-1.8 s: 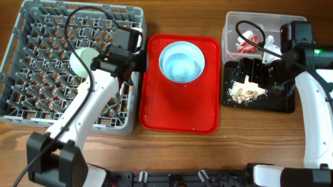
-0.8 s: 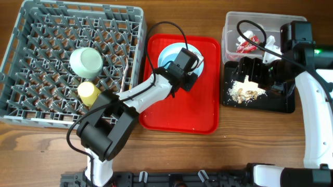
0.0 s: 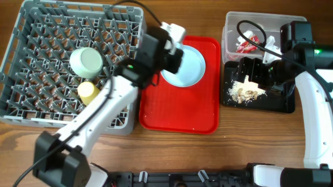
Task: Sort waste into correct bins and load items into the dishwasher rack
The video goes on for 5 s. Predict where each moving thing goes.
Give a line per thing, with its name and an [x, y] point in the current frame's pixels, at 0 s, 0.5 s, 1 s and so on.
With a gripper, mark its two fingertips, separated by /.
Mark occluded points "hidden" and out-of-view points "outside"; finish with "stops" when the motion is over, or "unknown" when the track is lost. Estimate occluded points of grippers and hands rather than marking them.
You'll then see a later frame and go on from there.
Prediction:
light blue bowl: hidden [120, 38] [115, 40] [108, 45] [104, 47] stops
light blue plate: [183, 65] [183, 65] [183, 65] [183, 65] [183, 65] [183, 65] [181, 66] [177, 68] [173, 70] [172, 60] [161, 44]
robot's left gripper: [179, 50]/[179, 50] [127, 31]/[127, 31] [109, 36]/[109, 36] [79, 39]/[82, 31] [126, 45]/[146, 39] [169, 53]/[193, 62] [177, 62]/[197, 74] [189, 77]/[203, 90] [192, 84]/[192, 84] [194, 81]/[194, 81] [178, 49]/[178, 49]
robot's right gripper: [232, 77]/[257, 85] [232, 77]/[257, 86] [232, 77]/[257, 86] [232, 77]/[257, 86] [232, 77]/[257, 86] [241, 77]/[267, 90] [269, 78]/[294, 96] stops

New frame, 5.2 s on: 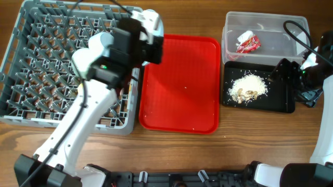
light blue plate: [150, 37] [140, 47] [132, 55] stops
robot's left gripper: [162, 39]/[162, 39] [139, 39]/[139, 39] [112, 36]/[129, 28] [91, 76]/[115, 65] [96, 97]/[123, 91] [93, 107]/[122, 106] [93, 110]/[122, 109] stops
robot's right gripper: [269, 78]/[293, 97] [269, 78]/[293, 97] [265, 72]/[289, 89] [226, 60]/[252, 66] [230, 76]/[256, 82] [240, 86]/[268, 90] [235, 85]/[262, 90] [243, 89]/[272, 88] [240, 92]/[269, 89] [233, 97]/[261, 94] [233, 97]/[261, 94]

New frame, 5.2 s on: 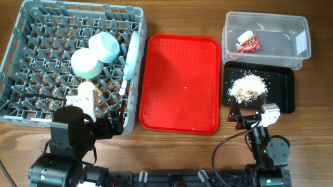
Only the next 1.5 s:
robot's left gripper: [94, 110]/[122, 109] [93, 101]/[120, 102] [96, 98]/[123, 101] [96, 98]/[123, 101]

